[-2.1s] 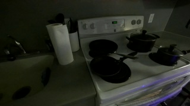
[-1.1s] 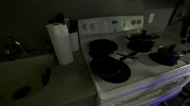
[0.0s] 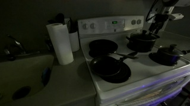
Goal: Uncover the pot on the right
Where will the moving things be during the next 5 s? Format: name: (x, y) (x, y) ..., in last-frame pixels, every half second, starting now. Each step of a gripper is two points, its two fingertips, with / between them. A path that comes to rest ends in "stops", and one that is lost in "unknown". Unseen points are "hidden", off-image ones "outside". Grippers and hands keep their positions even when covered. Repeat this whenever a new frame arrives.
large glass pot lid: (143, 36) (143, 36) (143, 36) (143, 36) (143, 36) (143, 36) (143, 36) (144, 36) (145, 36) (148, 36) (149, 38)
gripper: (156, 34)/(150, 36) (146, 33)/(140, 32) (144, 32)/(136, 32) (148, 34)/(138, 34) (149, 35)/(139, 35) (150, 35)/(140, 34) (148, 34)/(141, 34) (146, 34)/(142, 34) (147, 34)/(143, 34) (150, 33)/(146, 33) (151, 35)/(148, 35)

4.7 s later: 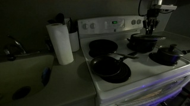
large glass pot lid: (149, 37) (149, 39) (152, 43) (154, 47) (156, 53) (160, 60) (163, 67) (156, 69) (150, 68) (145, 65) (142, 63)
gripper: (151, 34)/(147, 34) (150, 36)/(147, 37) (150, 39)/(147, 39) (155, 42)/(152, 43) (156, 47)/(153, 49) (163, 54)/(160, 56) (162, 60)/(159, 62) (156, 65)/(153, 66) (151, 63)/(149, 64) (146, 60)/(143, 61) (143, 59)/(140, 60)

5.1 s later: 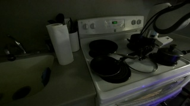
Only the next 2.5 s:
gripper: (142, 59)/(139, 60) (141, 58)/(138, 59) (142, 58)/(136, 59) (147, 62)/(138, 63) (148, 67)/(138, 70) (152, 66)/(139, 70)

